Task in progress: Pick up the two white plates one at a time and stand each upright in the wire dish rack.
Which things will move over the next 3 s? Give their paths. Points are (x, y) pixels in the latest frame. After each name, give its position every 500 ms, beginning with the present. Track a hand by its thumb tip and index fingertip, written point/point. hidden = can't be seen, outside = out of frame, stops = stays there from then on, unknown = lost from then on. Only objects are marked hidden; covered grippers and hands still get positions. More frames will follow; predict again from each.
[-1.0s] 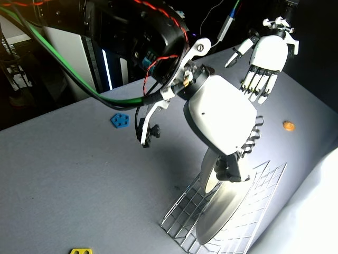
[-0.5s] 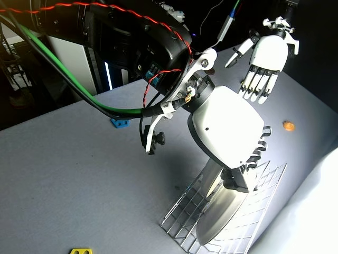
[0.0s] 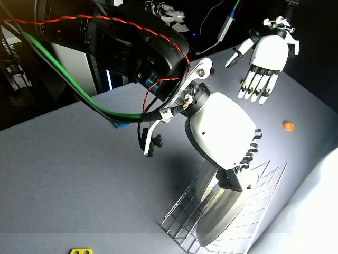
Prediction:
left robot hand: (219, 149)/(236, 154) (216, 151)/(234, 157) (216, 151)/(237, 157) (220, 144)/(250, 151) (226, 133)/(267, 141) (231, 110)/(285, 119) (225, 91)/(266, 90)
right robot hand: (226, 67)/(239, 97) (226, 67)/(239, 97) (226, 67)/(239, 97) (226, 65)/(239, 96) (226, 62)/(240, 93) (224, 60)/(239, 92) (222, 57)/(233, 91)

